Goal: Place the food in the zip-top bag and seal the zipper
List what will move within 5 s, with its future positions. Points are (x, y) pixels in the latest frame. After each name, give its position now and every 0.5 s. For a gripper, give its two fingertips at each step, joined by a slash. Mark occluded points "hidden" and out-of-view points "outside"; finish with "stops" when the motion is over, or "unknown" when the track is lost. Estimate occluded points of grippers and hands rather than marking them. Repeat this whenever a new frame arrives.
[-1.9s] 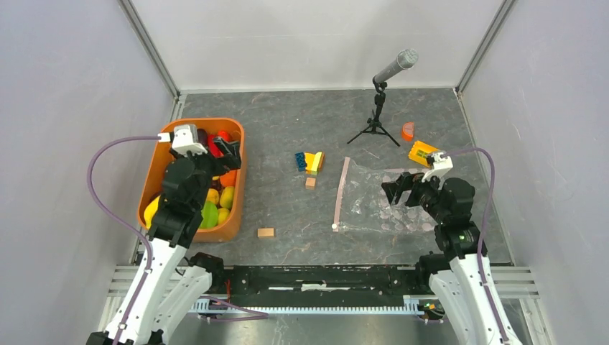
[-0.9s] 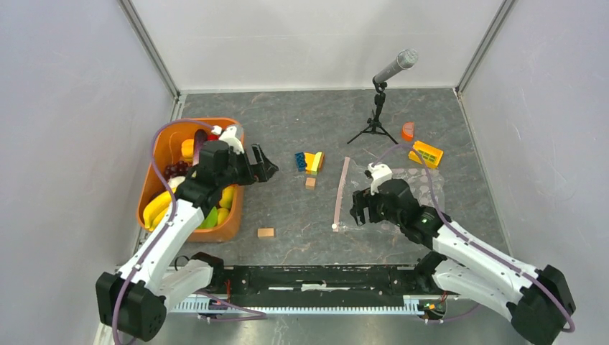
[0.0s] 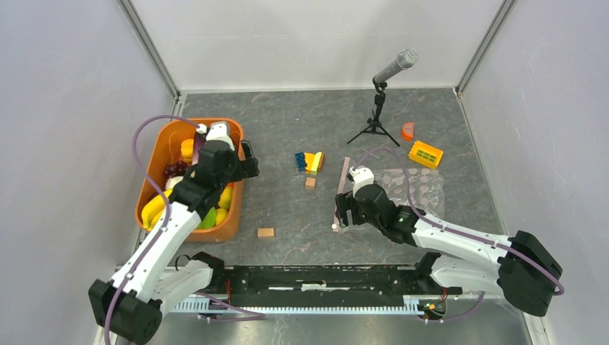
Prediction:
clear zip-top bag: (388, 198) (388, 198) (388, 198) (389, 198) (393, 195) (395, 193) (395, 193) (397, 187) (393, 178) (384, 174) (382, 175)
yellow banana bunch: (166, 206) hidden hidden hidden hidden hidden hidden hidden (210, 203) stops
orange bin of toy food: (193, 179) (216, 180) (230, 181) stops
rectangular wooden block: (265, 233) (271, 234) (279, 238) stops
robot's left gripper: (229, 166)/(255, 161) (261, 173)/(284, 173) (269, 174)/(293, 175) (260, 171)/(285, 172) (263, 172)/(287, 174) (285, 179)/(306, 185) (279, 176)/(302, 182) (275, 175)/(298, 181) (295, 184)/(315, 194) (329, 194)/(347, 209) (338, 190)/(356, 201)
robot's right gripper: (337, 213)/(360, 204) (336, 195)/(358, 190) (333, 188)/(349, 186) (341, 187)/(344, 187) (347, 190)/(347, 190) (344, 185)/(355, 184) (338, 174)/(355, 174) (353, 178)/(353, 178) (355, 168)/(355, 168) stops

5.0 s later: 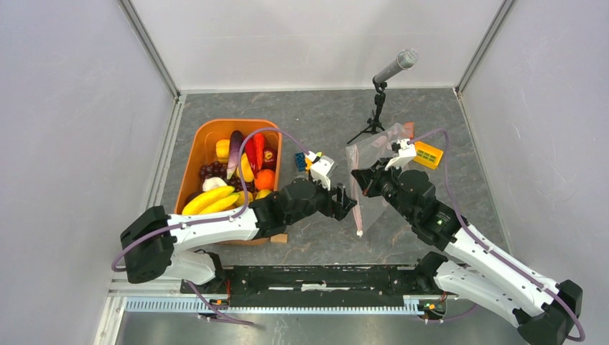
clear zip-top bag: (382, 175) (382, 175) (381, 175) (381, 175) (383, 175) (385, 177) (376, 166) stops
robot's left gripper: (338, 190)/(356, 200) (337, 190)/(354, 199) (334, 186)/(352, 195) (337, 189)/(356, 198) (347, 204)/(348, 205) (350, 201)/(350, 201) (350, 196)/(350, 196) (348, 196)/(348, 196) (345, 196)/(345, 196) stops

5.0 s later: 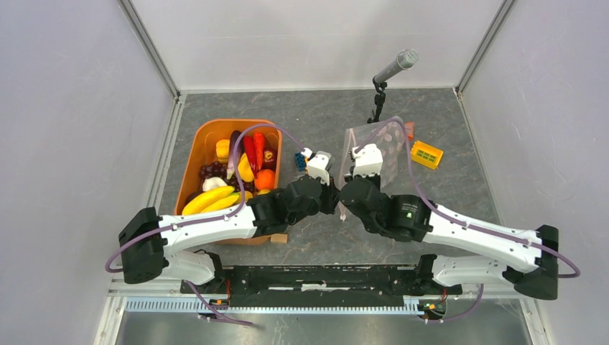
clear zip-top bag: (373, 164) (370, 169) (368, 175) (365, 182) (356, 179) (359, 171) (351, 171) (348, 172) stops
robot's left gripper: (342, 193)/(342, 193) (324, 188)/(324, 188) (327, 190)/(338, 193) (326, 185)/(331, 186) (313, 190)/(319, 192) (307, 182)/(328, 188) (273, 175)/(300, 181) (218, 181)/(249, 186) (210, 184)/(239, 190) (213, 183)/(238, 197) (211, 190)/(232, 206)
robot's right gripper: (355, 176)/(355, 176) (362, 192)/(362, 192) (351, 195)/(351, 195) (348, 197)/(348, 197) (351, 186)/(351, 186) (346, 177)/(346, 177) (337, 179)/(337, 179) (336, 180)/(336, 180) stops

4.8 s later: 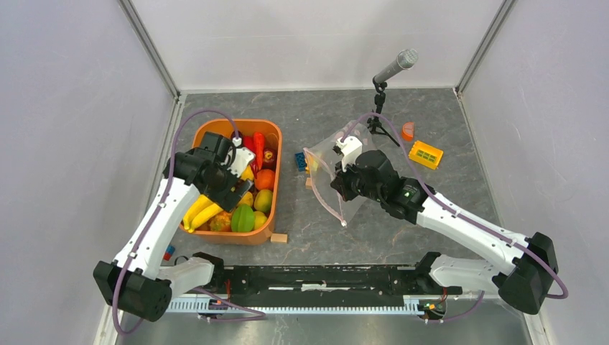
clear zip-top bag: (344, 172) (343, 172) (343, 172) (352, 163) (352, 163) (352, 166) (369, 192) (373, 192) (386, 193) (372, 194) (372, 195)
yellow banana bunch: (207, 208) (215, 204) (233, 193) (300, 200) (327, 204) (325, 192) (326, 181) (324, 186) (330, 190) (324, 183) (323, 182)
robot's left gripper: (209, 190)/(232, 207) (217, 188)/(223, 193) (237, 166)/(244, 171) (303, 176)/(307, 179) (332, 185)/(337, 188) (324, 172)/(330, 174) (324, 161)/(331, 163) (325, 164)/(331, 167) (329, 165)/(336, 168) (322, 158)/(329, 161) (320, 157)/(328, 161)
robot's right gripper: (333, 183)/(333, 183) (335, 183)/(335, 183) (337, 183)/(337, 183) (343, 174)/(343, 174) (342, 174)/(342, 174) (342, 176)/(342, 176) (337, 187)/(337, 187) (336, 188)/(336, 188) (332, 188)/(332, 188) stops

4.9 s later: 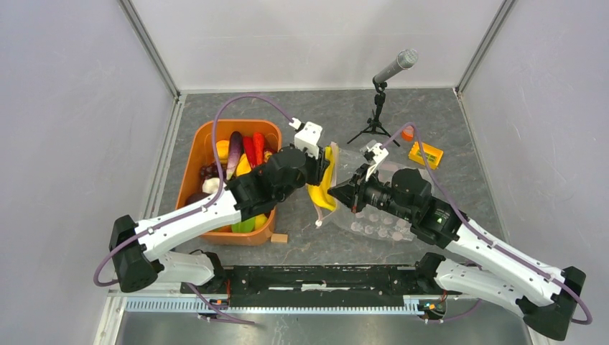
clear zip-top bag: (372, 194) (375, 197) (376, 197) (374, 196) (372, 194) (355, 193) (340, 189) stops
yellow banana bunch: (323, 182) (328, 186) (330, 187) (330, 187) (329, 186) (341, 195) (348, 201) stops
robot's left gripper: (320, 157)/(328, 160) (328, 168)/(339, 175) (325, 166)/(344, 180) (305, 158)/(326, 175) (321, 188)/(328, 193) (317, 184)/(337, 194) (315, 179)/(329, 186) (278, 165)/(304, 173) (233, 162)/(260, 158) (206, 175)/(230, 161) (190, 188)/(213, 170)
robot's right gripper: (329, 190)/(329, 190) (335, 182)/(335, 182) (341, 182)/(341, 182) (340, 179)/(340, 179) (334, 185)/(334, 185) (331, 187)/(331, 187) (335, 183)/(335, 183) (344, 177)/(344, 177) stops

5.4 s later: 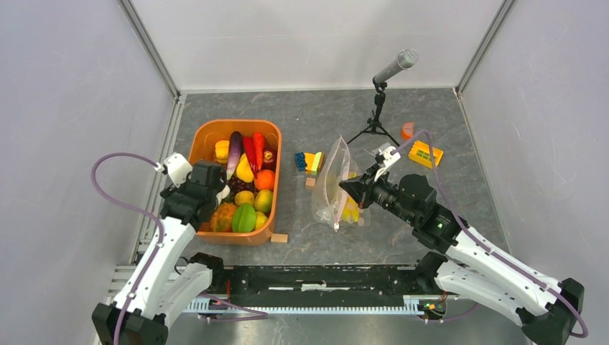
clear zip-top bag: (340, 188) (343, 188) (344, 187) (344, 187) (344, 187) (344, 186) (348, 187) (353, 191) (357, 194) stops
yellow banana bunch: (351, 198) (354, 195) (355, 195) (354, 195) (353, 194) (353, 194) (359, 198) (366, 206) (373, 214) stops
dark purple round fruit: hidden hidden hidden hidden (308, 181) (330, 184) (336, 186) (346, 193) (357, 200) (362, 203) (362, 202)
robot's left gripper: (186, 203)/(208, 183) (193, 209)/(210, 194) (191, 189)/(209, 174) (229, 165)/(246, 157) (296, 171)/(308, 176) (326, 177)/(341, 186) (310, 166)/(331, 174) (321, 166)/(342, 178) (322, 171)/(344, 187) (291, 156)/(317, 170) (248, 158)/(277, 159)
robot's right gripper: (341, 182)/(341, 182) (343, 182)/(343, 182) (345, 180)/(345, 180) (345, 179)/(345, 179) (341, 180)/(341, 180) (338, 180)/(338, 180) (340, 182)/(340, 182) (344, 181)/(344, 181) (349, 179)/(349, 179) (355, 178)/(355, 178) (355, 180)/(355, 180)

